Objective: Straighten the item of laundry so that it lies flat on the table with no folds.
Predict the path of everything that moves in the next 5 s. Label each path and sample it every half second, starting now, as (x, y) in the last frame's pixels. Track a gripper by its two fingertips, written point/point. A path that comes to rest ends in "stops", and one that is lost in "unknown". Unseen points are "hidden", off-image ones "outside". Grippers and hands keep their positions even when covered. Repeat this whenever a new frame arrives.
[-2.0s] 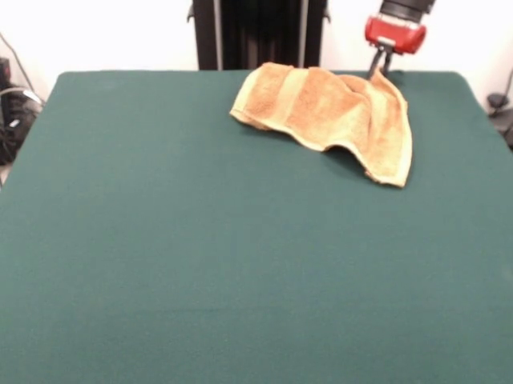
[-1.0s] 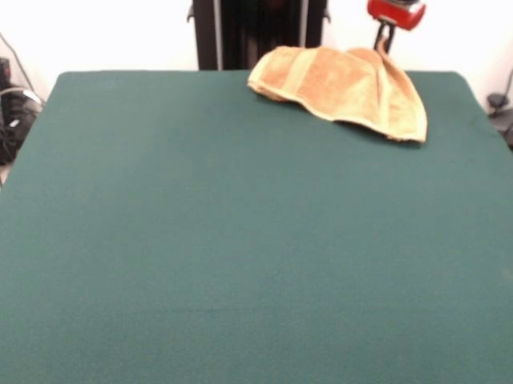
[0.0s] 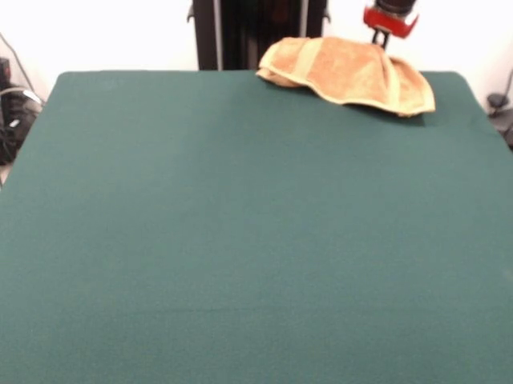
orange towel: (349, 74) (349, 75) (349, 76) (349, 76) (349, 77) (349, 77) (349, 77) (349, 77) (350, 78) (347, 81) (344, 86)
gripper: (374, 59)/(374, 59) (368, 64)/(368, 64) (366, 64)/(366, 64) (366, 72)/(366, 72) (363, 77)/(363, 77) (368, 80)/(357, 73) (369, 81)/(351, 72) (368, 79)/(351, 70) (374, 68)/(356, 59) (371, 61)/(353, 51) (371, 70)/(352, 60)

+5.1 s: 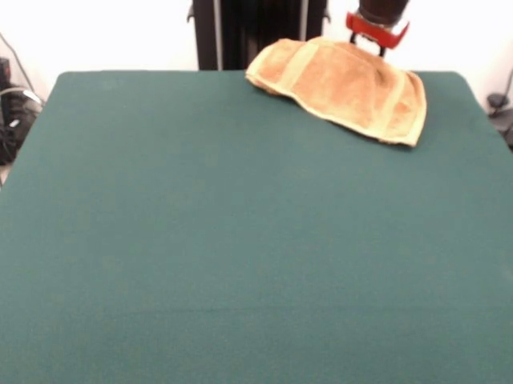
orange towel: (343, 87) (340, 91) (339, 94) stops
gripper: (372, 72)/(353, 62) (372, 79)/(353, 69) (377, 76)/(357, 66) (388, 66)/(366, 56) (398, 62)/(376, 53) (376, 90)/(355, 79) (363, 110)/(344, 97) (363, 110)/(344, 97) (362, 111)/(342, 99) stops

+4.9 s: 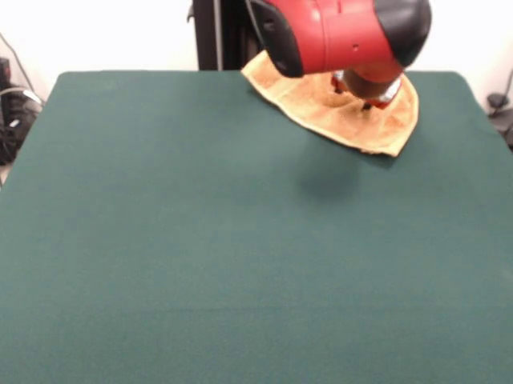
orange towel: (337, 96) (336, 96) (335, 96) (327, 100) (319, 104) stops
gripper: (362, 112)/(341, 101) (362, 111)/(340, 102) (362, 111)/(340, 103) (350, 112)/(327, 105) (333, 100)/(309, 93) (321, 106)/(297, 99) (315, 117)/(292, 111) (316, 125)/(293, 118) stops

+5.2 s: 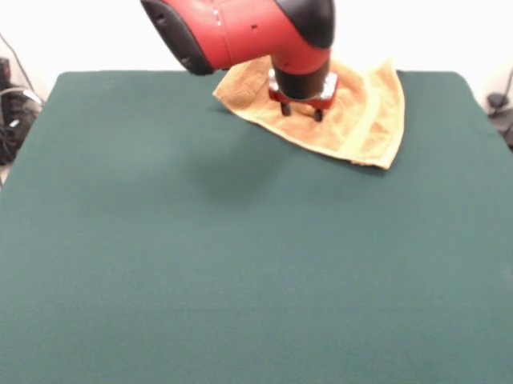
orange towel: (319, 105) (319, 105) (319, 105) (319, 105) (312, 107) (307, 110) (307, 110) (307, 110) (305, 109) (299, 106) (298, 106)
gripper: (316, 124)/(292, 119) (316, 123)/(292, 120) (315, 122)/(291, 120) (314, 117)/(290, 118) (301, 120)/(277, 121) (249, 144)/(222, 143) (213, 157)/(186, 155) (213, 139)/(186, 138) (209, 101)/(184, 99) (202, 81)/(177, 78) (207, 92)/(183, 89)

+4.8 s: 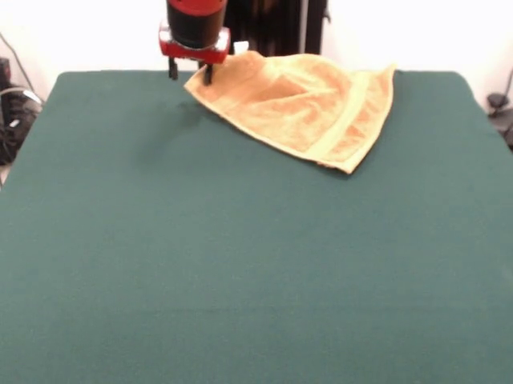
gripper: (203, 86)/(179, 82) (212, 99)/(189, 96) (216, 102)/(193, 99) (208, 101)/(208, 101) (208, 102)/(208, 102) (213, 104)/(190, 100) (213, 103)/(190, 99) (212, 102)/(201, 100) (207, 101)/(206, 101) stops

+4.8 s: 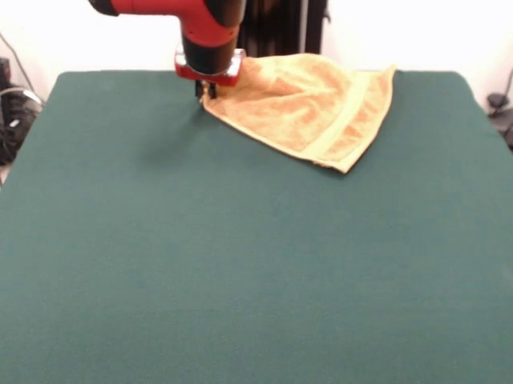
orange towel: (298, 106) (298, 106) (298, 106) (298, 106) (298, 106) (298, 106) (298, 106) (298, 107) (297, 109) (291, 116) (289, 118)
gripper: (206, 102)/(206, 102) (207, 102)/(206, 102) (207, 102)/(206, 102) (207, 102)/(206, 102) (207, 102)/(206, 102) (207, 102)/(206, 102) (206, 102)/(206, 102) (205, 102)/(204, 102) (194, 113)/(193, 113) (177, 135)/(176, 135) (178, 141)/(177, 141)

